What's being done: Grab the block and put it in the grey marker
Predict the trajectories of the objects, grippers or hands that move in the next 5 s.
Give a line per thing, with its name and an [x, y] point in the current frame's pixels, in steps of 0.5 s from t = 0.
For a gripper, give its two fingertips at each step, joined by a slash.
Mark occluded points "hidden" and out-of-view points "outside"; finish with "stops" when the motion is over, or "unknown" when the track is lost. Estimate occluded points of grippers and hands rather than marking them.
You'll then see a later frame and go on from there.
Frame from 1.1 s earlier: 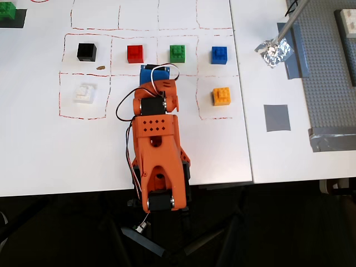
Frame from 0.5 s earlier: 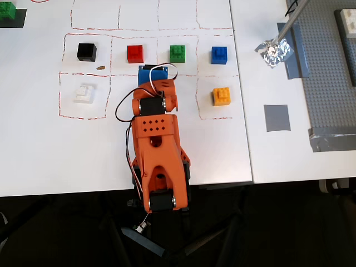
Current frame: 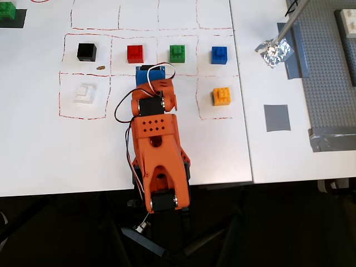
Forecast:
orange-yellow block: [221, 96] [221, 96] [221, 96] [221, 96] [221, 96] [221, 96] [222, 96] [222, 97] [222, 97] [223, 88] hidden
gripper: [152, 74]/[152, 74] [152, 74]/[152, 74] [156, 77]/[156, 77] [169, 71]/[169, 71] [195, 91]/[196, 91] [201, 92]/[231, 87] [207, 98]/[240, 97] [208, 99]/[236, 99] [213, 100]/[227, 100] [216, 95]/[229, 88] [231, 105]/[234, 90]

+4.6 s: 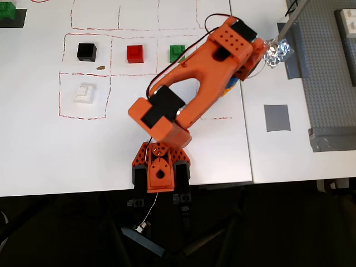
orange-yellow block: [224, 86] hidden hidden hidden hidden hidden hidden [284, 118] stops
gripper: [218, 92]/[229, 83] [241, 107]/[244, 92] [264, 124]/[265, 109] [276, 130]/[277, 115] [285, 130]/[285, 115] [271, 133]/[273, 106] [239, 98]/[243, 74] [188, 73]/[188, 73] [173, 64]/[173, 64] [159, 75]/[159, 75] [157, 71]/[157, 71]

